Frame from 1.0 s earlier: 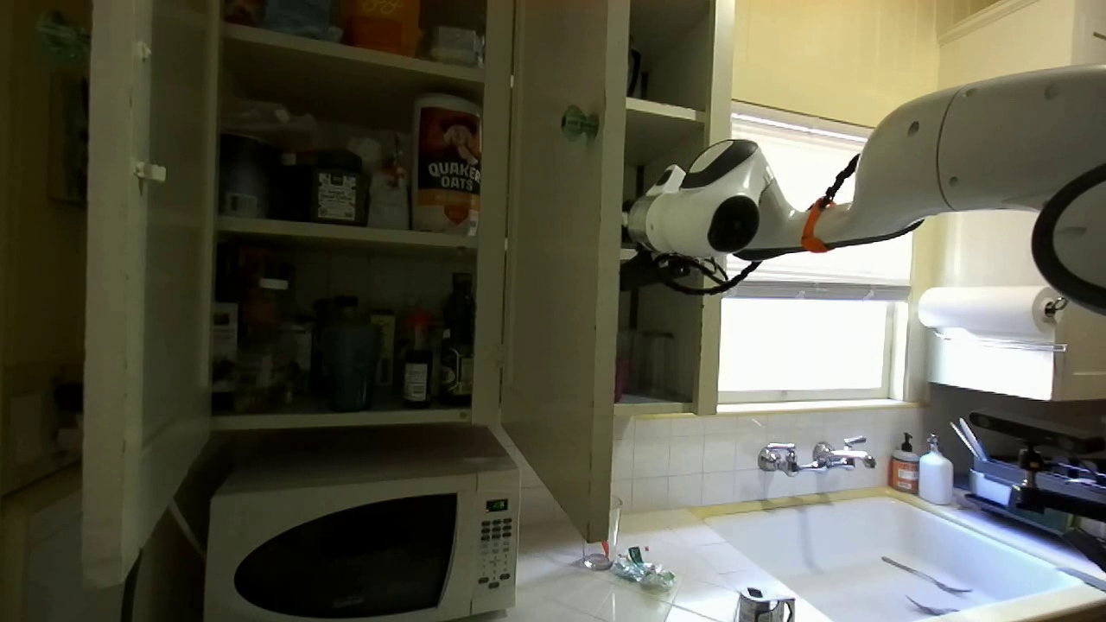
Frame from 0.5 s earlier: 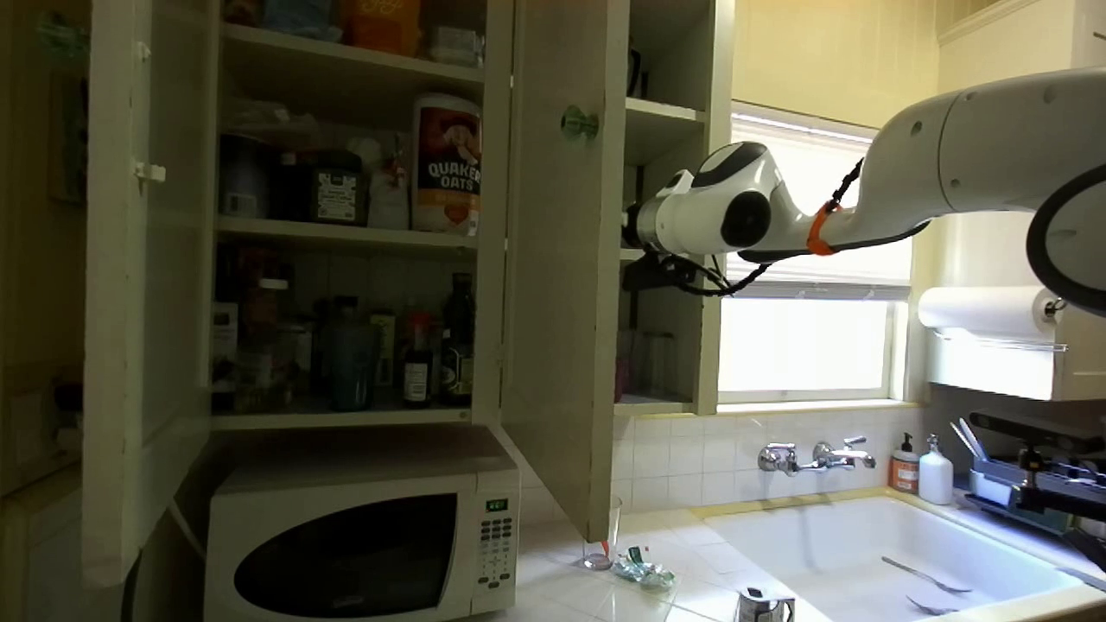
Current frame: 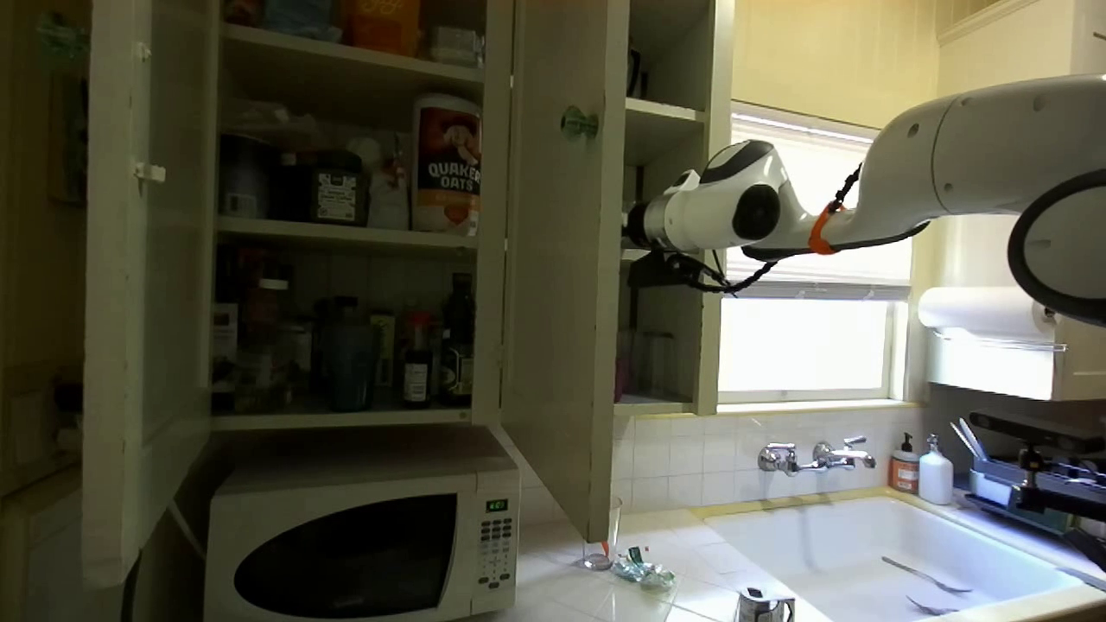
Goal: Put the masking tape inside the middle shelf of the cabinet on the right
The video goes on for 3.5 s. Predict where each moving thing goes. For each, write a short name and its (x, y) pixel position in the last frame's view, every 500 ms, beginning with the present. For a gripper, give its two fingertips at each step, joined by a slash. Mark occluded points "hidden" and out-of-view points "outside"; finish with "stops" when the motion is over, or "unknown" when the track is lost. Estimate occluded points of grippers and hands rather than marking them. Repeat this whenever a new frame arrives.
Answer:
gripper: (606, 230)/(599, 230) (597, 228)/(590, 228) (595, 237)/(587, 236) (595, 237)/(580, 237) (601, 223)/(567, 222) (618, 222)/(581, 223) (676, 278)/(638, 286) (669, 357)/(630, 370)

